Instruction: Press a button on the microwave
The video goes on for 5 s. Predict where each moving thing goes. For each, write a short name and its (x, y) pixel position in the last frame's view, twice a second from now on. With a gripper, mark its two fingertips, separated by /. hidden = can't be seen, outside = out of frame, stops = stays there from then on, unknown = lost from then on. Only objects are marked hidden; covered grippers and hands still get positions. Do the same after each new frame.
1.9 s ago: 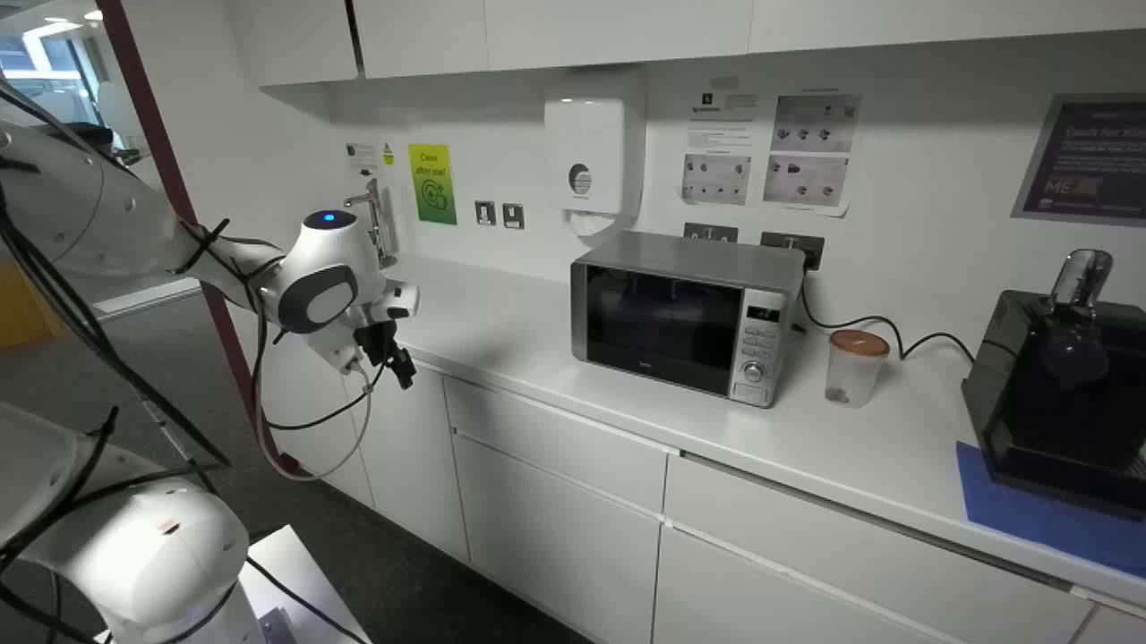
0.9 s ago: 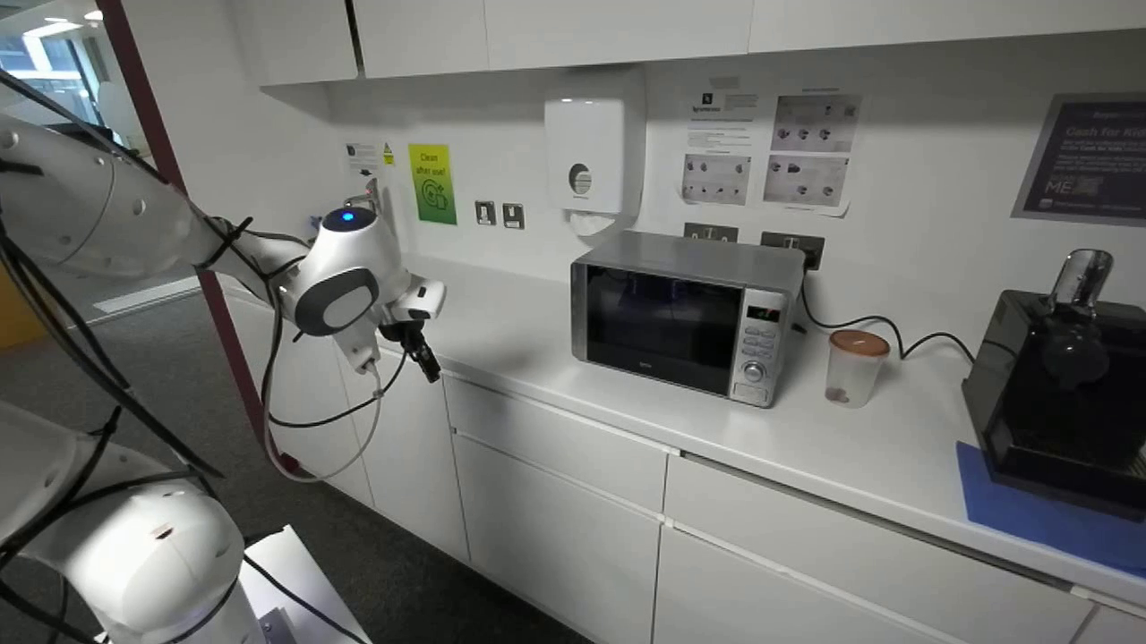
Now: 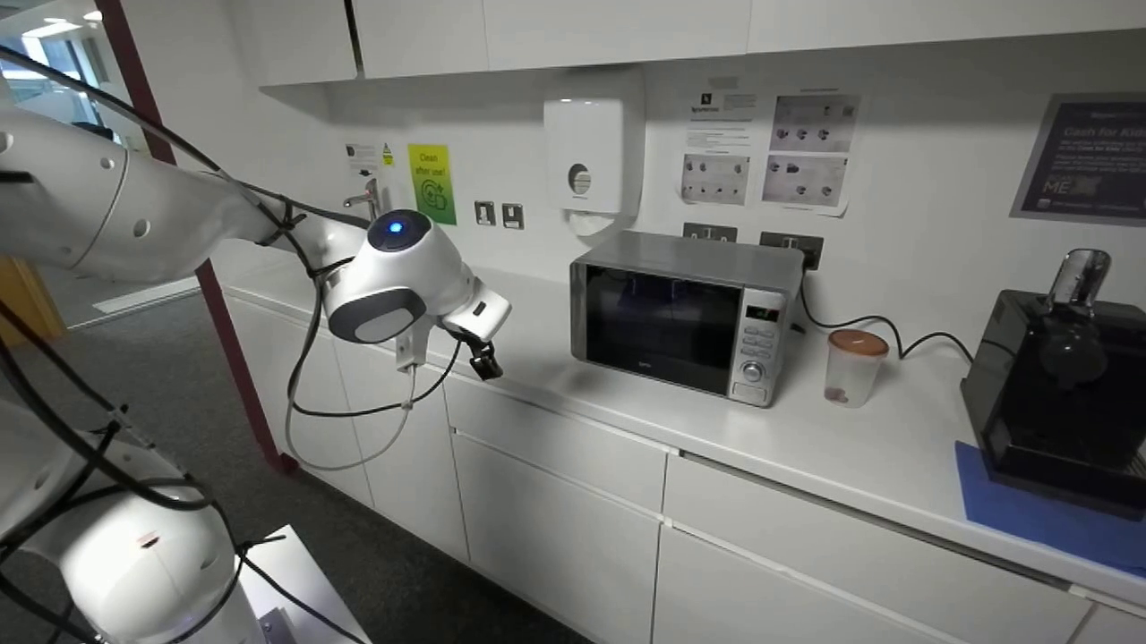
gripper: (499, 373)/(492, 332) (498, 373)/(490, 332) (532, 372)/(532, 324) (615, 371)/(624, 314) (667, 336)/(676, 275) (668, 337)/(676, 276) (652, 365)/(665, 309) (681, 407)/(701, 348) (733, 397)/(755, 336) stops

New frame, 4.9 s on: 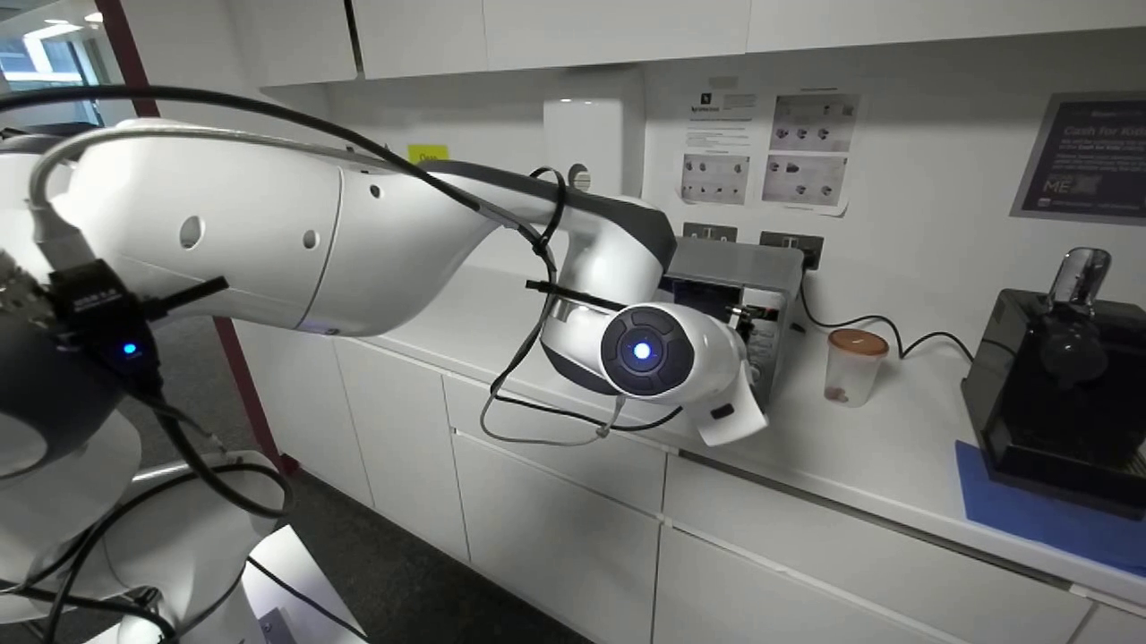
gripper: (728, 395)/(748, 337) (728, 395)/(748, 337) (716, 419)/(737, 364) (731, 420)/(748, 370) (742, 418)/(750, 369) (744, 409)/(745, 361) (758, 400)/(758, 352) (761, 389)/(761, 358) (758, 371)/(758, 370) (760, 363)/(760, 363) (766, 362)/(766, 362)

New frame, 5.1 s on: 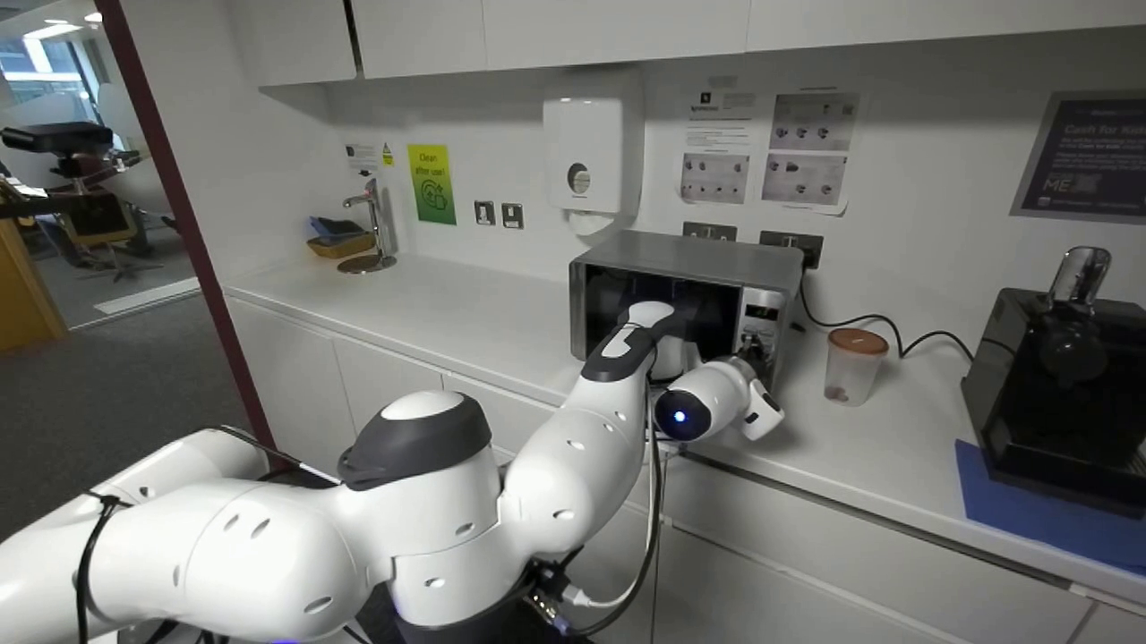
gripper: (766, 362)/(766, 362) (760, 363)/(760, 363) (759, 362)/(759, 362) (767, 360)/(767, 360) (768, 359)/(768, 359) (766, 363)/(766, 363) (781, 371)/(781, 371) (746, 423)/(746, 423) (705, 462)/(705, 462) (667, 493)/(667, 493) (641, 541)/(641, 541)

